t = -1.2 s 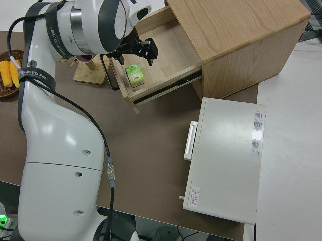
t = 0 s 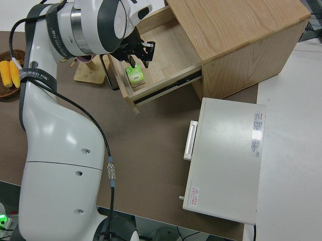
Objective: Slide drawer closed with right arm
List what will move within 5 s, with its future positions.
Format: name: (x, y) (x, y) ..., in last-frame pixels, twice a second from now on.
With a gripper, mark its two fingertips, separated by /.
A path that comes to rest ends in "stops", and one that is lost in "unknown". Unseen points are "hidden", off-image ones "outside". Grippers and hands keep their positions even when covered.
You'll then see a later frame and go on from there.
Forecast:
wooden drawer with black handle: (153, 58) (153, 58) (153, 58) (153, 58) (153, 58) (153, 58) (153, 58) (153, 58) (153, 58) (162, 55) (171, 50)
small green box: (135, 75) (135, 75) (135, 75) (135, 75) (135, 75) (135, 75) (135, 75) (135, 75) (135, 75) (143, 71) (153, 67)
black robot gripper: (133, 67)/(146, 68) (138, 68)/(141, 68) (124, 68)/(126, 68) (107, 67)/(109, 67) (87, 70)/(89, 70) (85, 75)/(87, 74) (90, 81)/(92, 80) (94, 87)/(97, 86) (103, 87)/(105, 85) (114, 83)/(116, 81) (126, 78)/(128, 76)

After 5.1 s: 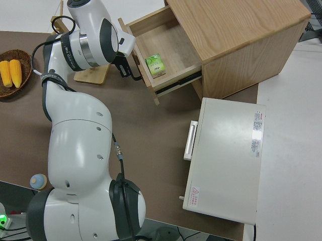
wooden drawer with black handle: (174, 49) (182, 45) (190, 41) (200, 37) (209, 33) (212, 31) stops
small green box: (156, 66) (164, 62) (170, 59) hidden hidden hidden hidden hidden hidden hidden hidden
black robot gripper: (129, 76)/(131, 75) (138, 74)/(140, 72) (147, 71)/(150, 69) (159, 68)/(161, 66) (171, 64)/(173, 63) (173, 63)/(175, 61) (173, 62)/(175, 61) (149, 64)/(151, 63) (121, 66)/(123, 65) (116, 68)/(118, 67) (114, 69)/(116, 69)

